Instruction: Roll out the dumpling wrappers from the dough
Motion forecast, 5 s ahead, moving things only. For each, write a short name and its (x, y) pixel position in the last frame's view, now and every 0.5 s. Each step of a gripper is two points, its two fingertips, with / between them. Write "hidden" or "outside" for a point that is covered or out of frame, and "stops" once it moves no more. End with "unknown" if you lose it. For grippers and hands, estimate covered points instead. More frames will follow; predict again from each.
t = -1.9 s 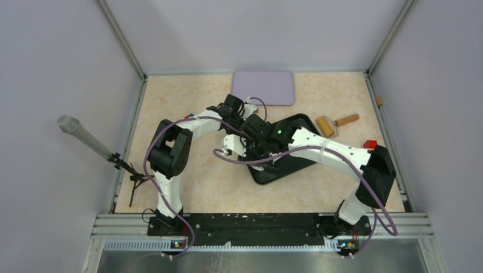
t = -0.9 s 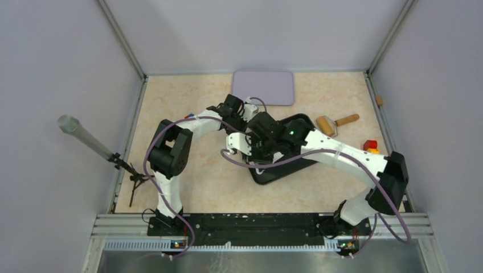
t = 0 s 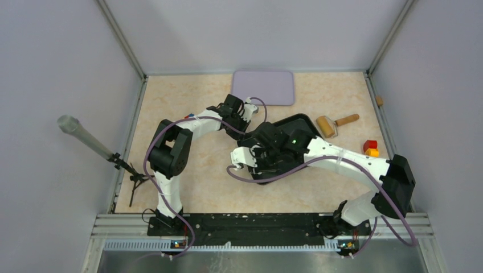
metal scraper with wooden handle: hidden hidden hidden (268, 129) (267, 120) (265, 120) (259, 127) (252, 135) (245, 147) (239, 156) (233, 138)
robot's left gripper: (242, 138)/(242, 139) (242, 138)/(242, 139) (241, 138)/(242, 139) (223, 100)/(237, 109) (252, 123)/(254, 135) (257, 140)/(257, 140) (247, 144)/(247, 144) (245, 150)/(245, 150) (244, 150)/(244, 150) (241, 142)/(241, 142) (237, 125)/(237, 125)
robot's right gripper: (259, 170)/(258, 165) (250, 173)/(249, 168) (246, 168)/(246, 163) (263, 122)/(264, 118) (267, 103)/(268, 102) (265, 103)/(266, 102) (266, 122)/(266, 115) (263, 132)/(262, 124) (268, 123)/(269, 114) (272, 157)/(271, 148) (250, 149)/(251, 135)

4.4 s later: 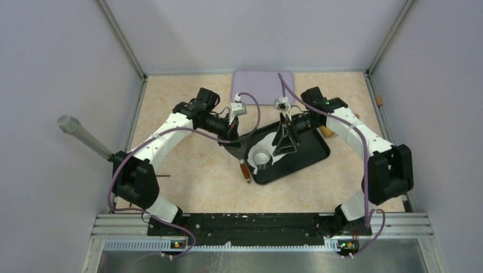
metal scraper with wooden handle: (240, 158) (234, 141) (230, 128) (228, 122) (227, 118) (225, 118) (229, 124) (243, 138) (256, 153) (269, 167) (269, 167)
robot's left gripper: (243, 147)/(243, 147) (237, 126)/(237, 126) (231, 117)/(231, 117) (223, 107)/(223, 107) (222, 107)/(222, 107) (222, 109)/(222, 109) (211, 100)/(220, 107) (188, 116)/(206, 124) (187, 130)/(204, 138) (187, 130)/(204, 139) (189, 126)/(205, 136)
robot's right gripper: (273, 154)/(272, 146) (252, 151)/(252, 137) (248, 149)/(246, 137) (245, 148)/(242, 140) (244, 142)/(242, 139) (241, 140)/(240, 138) (249, 128)/(250, 125) (291, 163)/(292, 158) (295, 177)/(295, 173) (286, 171)/(287, 167) (285, 172)/(286, 167)

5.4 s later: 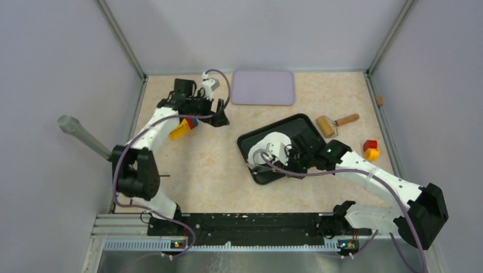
metal scraper with wooden handle: (270, 169) (268, 166) (266, 162) (260, 159) (253, 156) (255, 161) (262, 168) (266, 167) (263, 160) stops
robot's left gripper: (215, 115)/(229, 122) (233, 121)/(244, 125) (240, 132)/(248, 134) (242, 132)/(249, 134) (243, 132)/(249, 133) (243, 132)/(250, 133) (244, 132)/(250, 133) (246, 132)/(251, 133) (249, 137)/(252, 137) stops
robot's right gripper: (287, 174)/(288, 170) (286, 174)/(287, 170) (282, 168)/(283, 164) (274, 163)/(275, 159) (271, 156)/(272, 152) (275, 169)/(276, 165) (280, 168)/(280, 164) (280, 170)/(281, 166) (278, 162)/(279, 158) (276, 157)/(277, 153) (274, 161)/(275, 157)

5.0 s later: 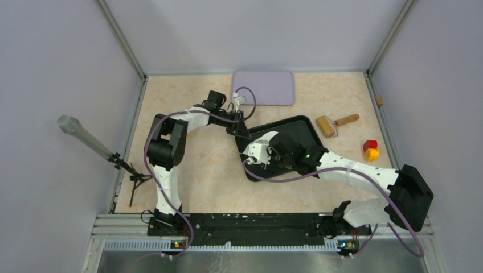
metal scraper with wooden handle: (262, 158) (263, 156) (264, 154) (265, 153) (265, 152) (268, 149) (272, 143) (266, 148) (262, 153) stops
robot's left gripper: (250, 137)/(251, 137) (250, 139)/(251, 139) (247, 140)/(250, 140) (237, 130)/(243, 130) (236, 131)/(244, 132) (242, 131)/(242, 131) stops
robot's right gripper: (274, 161)/(275, 157) (275, 161)/(275, 157) (278, 158)/(279, 154) (280, 157)/(281, 152) (281, 156)/(282, 152) (282, 155)/(283, 151) (291, 149)/(292, 145) (281, 145)/(282, 140) (271, 157)/(272, 153) (275, 159)/(276, 155) (276, 157)/(277, 153)

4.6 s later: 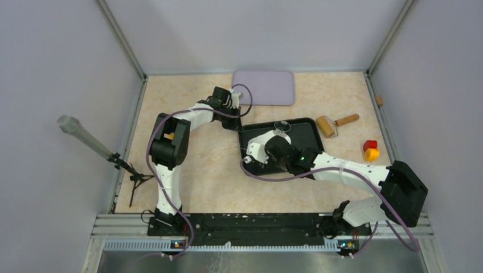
metal scraper with wooden handle: (263, 155) (263, 153) (264, 152) (266, 152) (270, 147) (272, 143) (264, 145) (265, 150) (269, 147) (273, 144) (277, 142)
robot's right gripper: (275, 159)/(276, 155) (276, 157)/(277, 153) (283, 156)/(284, 152) (287, 153)/(288, 149) (292, 150)/(292, 146) (296, 147)/(297, 143) (280, 145)/(281, 141) (282, 158)/(284, 154) (289, 156)/(290, 152) (297, 150)/(299, 146) (301, 148)/(302, 144)

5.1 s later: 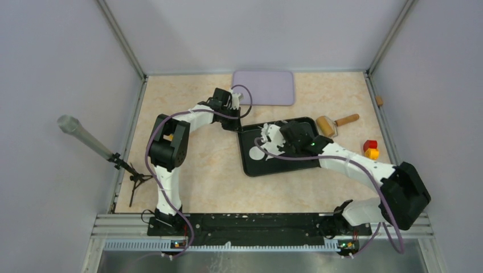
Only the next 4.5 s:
metal scraper with wooden handle: (278, 141) (278, 146) (278, 150) (279, 153) (280, 154) (278, 148) (279, 146) (280, 147) (279, 151) (282, 154)
robot's right gripper: (297, 146)/(299, 142) (293, 156)/(295, 152) (295, 164)/(297, 160) (295, 164)/(297, 161) (294, 163)/(296, 160) (294, 161)/(296, 157) (298, 152)/(300, 148) (299, 157)/(301, 153) (295, 163)/(297, 159) (302, 163)/(304, 159)

